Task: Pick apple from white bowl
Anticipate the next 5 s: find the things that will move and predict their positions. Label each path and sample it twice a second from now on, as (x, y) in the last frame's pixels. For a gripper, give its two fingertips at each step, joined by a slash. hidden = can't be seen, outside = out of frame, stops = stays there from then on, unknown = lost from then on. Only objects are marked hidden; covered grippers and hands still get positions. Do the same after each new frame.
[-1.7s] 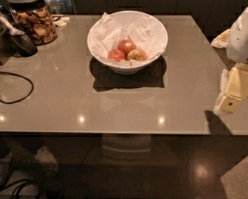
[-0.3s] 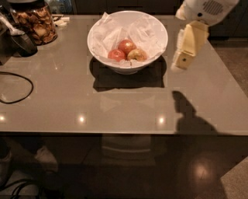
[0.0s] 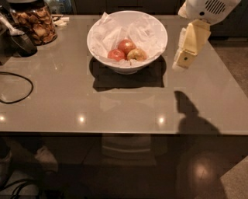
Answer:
robot gripper: (179, 70)/(177, 62) (162, 62)/(161, 55) (150, 54)/(149, 47) (142, 47)/(141, 42) (138, 45)/(139, 40) (136, 45)/(137, 39) (135, 50)/(136, 43) (134, 54)/(135, 47) (133, 58)/(135, 49) (133, 61)/(136, 51) (134, 63)/(136, 52)

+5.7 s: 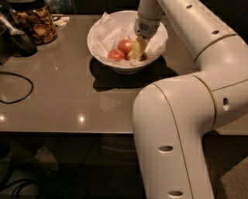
yellow-red apple: (137, 57) (137, 57) (137, 58) (136, 58) (136, 58) (136, 58) (135, 53) (134, 48) (133, 44) (131, 34) (129, 23)
robot gripper: (134, 65)/(137, 53) (134, 66)/(137, 55) (134, 66)/(137, 56) (134, 65)/(137, 56) (134, 64)/(137, 56) (134, 63)/(136, 56) (133, 61)/(136, 51) (132, 57)/(135, 46) (131, 52)/(134, 42) (131, 44)/(132, 32) (130, 35)/(131, 22)

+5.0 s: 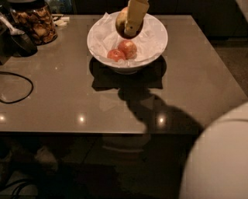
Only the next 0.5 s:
yellow-red apple: (129, 23) (136, 28)
robot gripper: (130, 35)/(131, 22) (139, 40)/(138, 26)

